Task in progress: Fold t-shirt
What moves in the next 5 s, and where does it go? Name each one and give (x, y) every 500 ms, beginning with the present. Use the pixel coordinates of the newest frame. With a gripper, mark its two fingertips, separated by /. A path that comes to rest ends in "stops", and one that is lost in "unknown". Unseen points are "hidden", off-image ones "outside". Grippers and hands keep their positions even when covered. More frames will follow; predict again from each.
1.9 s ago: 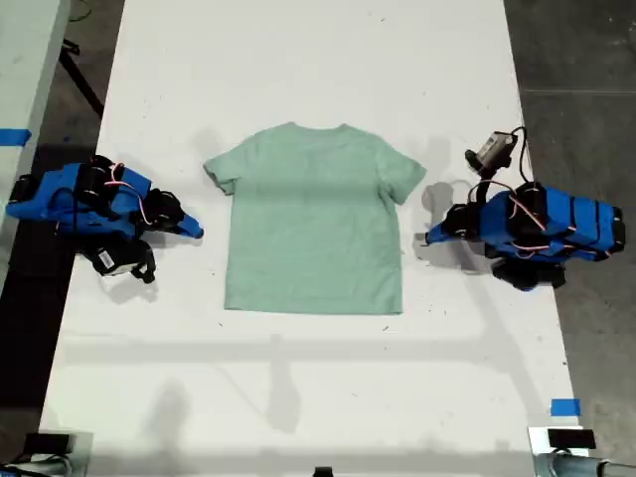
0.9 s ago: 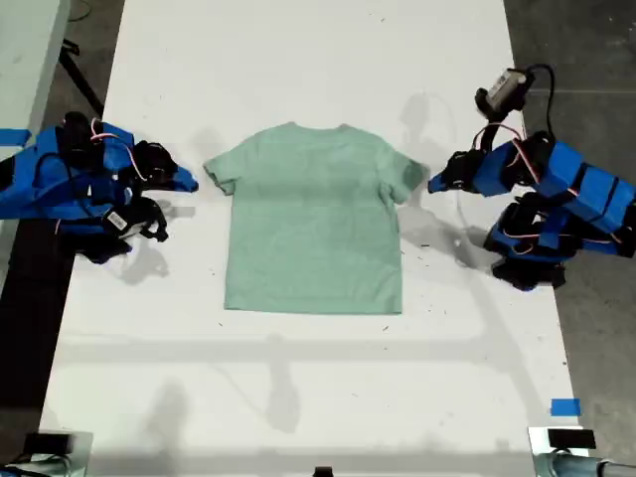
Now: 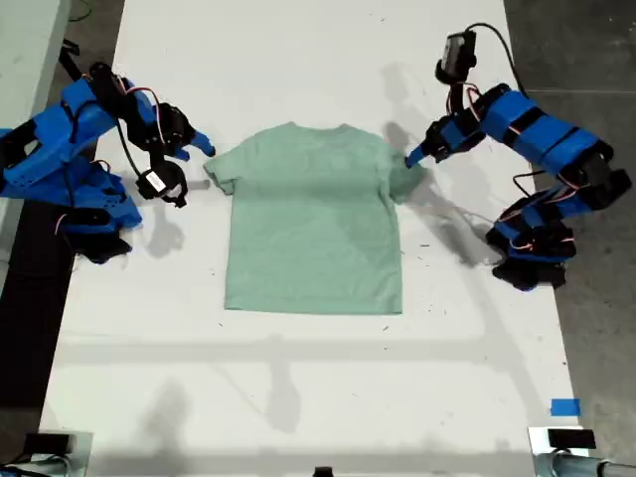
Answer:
green t-shirt: (314, 218) (314, 218) (318, 217) (314, 219) (313, 220) (313, 220) (313, 220) (304, 214) (298, 210) (304, 210) (307, 210)
robot's left gripper: (189, 158)/(206, 155) (191, 157)/(208, 154) (195, 156)/(210, 153) (197, 156)/(213, 154) (200, 158)/(217, 156) (214, 164)/(232, 162) (221, 162)/(237, 160) (220, 131)/(221, 131) (283, 127)/(284, 126) (303, 131)/(322, 130) (261, 183)/(279, 187)
robot's right gripper: (437, 157)/(417, 158) (429, 169)/(417, 171) (396, 140)/(395, 140) (334, 172)/(331, 172) (350, 146)/(330, 145) (385, 167)/(366, 168) (414, 174)/(396, 173) (425, 179)/(412, 177) (431, 186)/(420, 184) (436, 199)/(424, 197) (419, 234)/(402, 235)

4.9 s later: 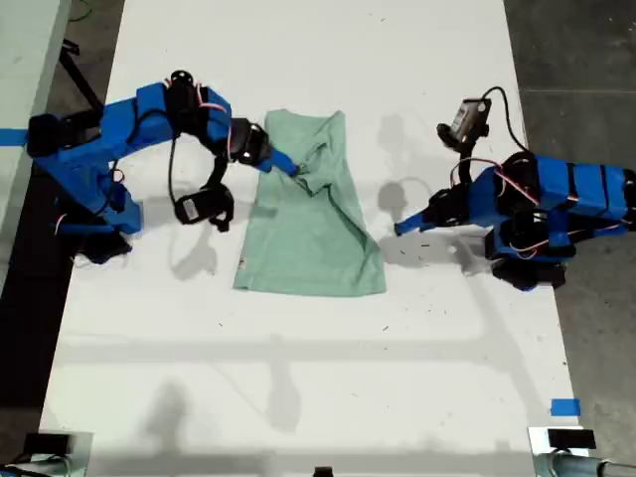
robot's left gripper: (275, 160)/(295, 164) (227, 224)/(243, 230) (222, 233)/(237, 238) (221, 233)/(235, 238) (220, 238)/(235, 243) (236, 261)/(252, 266) (250, 271)/(253, 272) (263, 260)/(264, 261) (301, 282)/(313, 286) (265, 252)/(289, 261) (225, 270)/(247, 273)
robot's right gripper: (422, 224)/(406, 224) (400, 256)/(381, 259) (386, 258)/(385, 258) (337, 257)/(336, 257) (313, 256)/(289, 260) (349, 223)/(329, 226) (373, 227)/(357, 228) (385, 228)/(371, 228) (395, 228)/(383, 227) (397, 229)/(387, 228) (409, 242)/(391, 242)

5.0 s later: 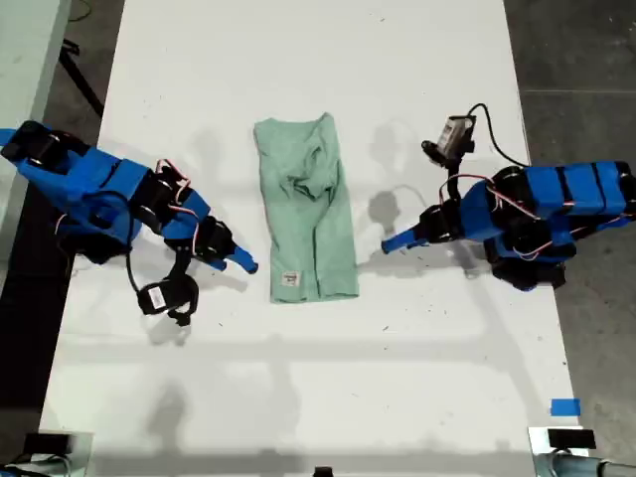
green t-shirt: (307, 209) (307, 209) (307, 209) (308, 209) (307, 208) (332, 242) (336, 252) (339, 262) stops
robot's left gripper: (225, 270)/(247, 273) (254, 287)/(278, 290) (265, 289)/(290, 291) (283, 294)/(305, 296) (275, 286)/(276, 286) (256, 312)/(257, 312) (239, 343)/(239, 343) (247, 346)/(247, 346) (283, 352)/(296, 355) (304, 356)/(324, 362) (306, 348)/(307, 349)
robot's right gripper: (409, 242)/(391, 242) (391, 263)/(365, 267) (375, 262)/(349, 265) (352, 269)/(326, 271) (349, 274)/(348, 274) (380, 300)/(379, 299) (378, 324)/(376, 324) (376, 318)/(374, 318) (381, 315)/(380, 315) stops

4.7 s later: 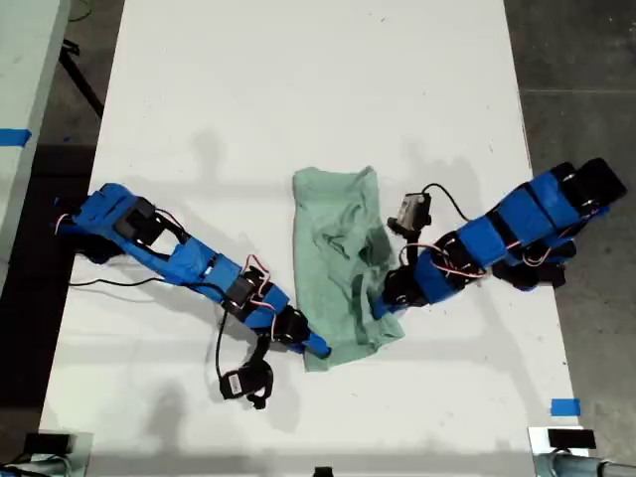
green t-shirt: (341, 266) (338, 261) (324, 251) (323, 246) (330, 231) (337, 213) (345, 202) (353, 192) (362, 174) (366, 164) (365, 163)
robot's left gripper: (310, 358)/(327, 362) (295, 340)/(296, 340) (272, 319)/(273, 319) (274, 315)/(274, 315) (288, 273)/(289, 273) (303, 207)/(303, 207) (319, 171)/(319, 171) (322, 161)/(323, 161) (328, 132)/(351, 127) (314, 115)/(318, 114) (306, 120)/(309, 119)
robot's right gripper: (381, 314)/(380, 314) (377, 317)/(376, 316) (334, 316)/(332, 316) (334, 308)/(333, 308) (340, 275)/(339, 275) (359, 227)/(359, 226) (380, 190)/(379, 189) (388, 172)/(387, 171) (401, 132)/(391, 117) (416, 132)/(400, 113) (418, 106)/(405, 78)

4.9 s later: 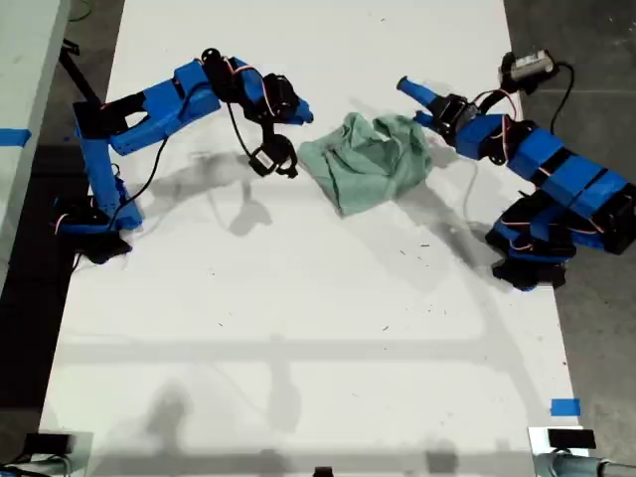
robot's left gripper: (308, 116)/(311, 115) (297, 134)/(300, 133) (252, 195)/(252, 195) (227, 236)/(227, 236) (215, 231)/(215, 231) (213, 226)/(213, 226) stops
robot's right gripper: (418, 112)/(403, 83) (430, 123)/(430, 123) (423, 209)/(423, 209) (407, 195)/(407, 195) (396, 188)/(396, 188) (387, 168)/(387, 168) (389, 171)/(389, 171) (382, 177)/(382, 177) (367, 139)/(367, 139) (370, 93)/(370, 93) (392, 134)/(392, 134)

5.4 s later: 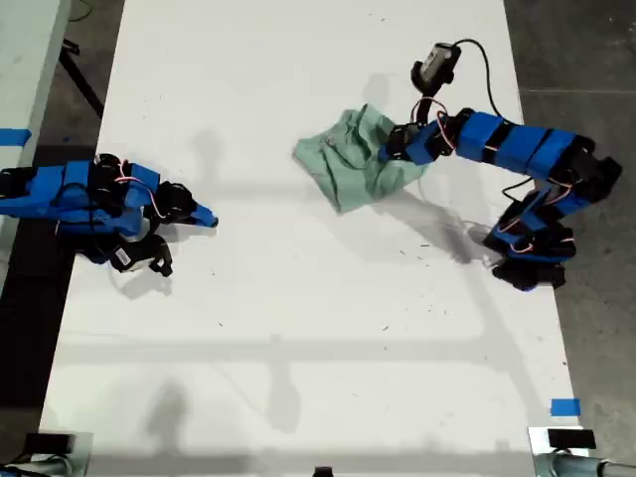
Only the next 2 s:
robot's right gripper: (385, 152)/(384, 152) (380, 163)/(380, 163) (353, 133)/(352, 133) (345, 85)/(345, 85) (396, 119)/(396, 119)

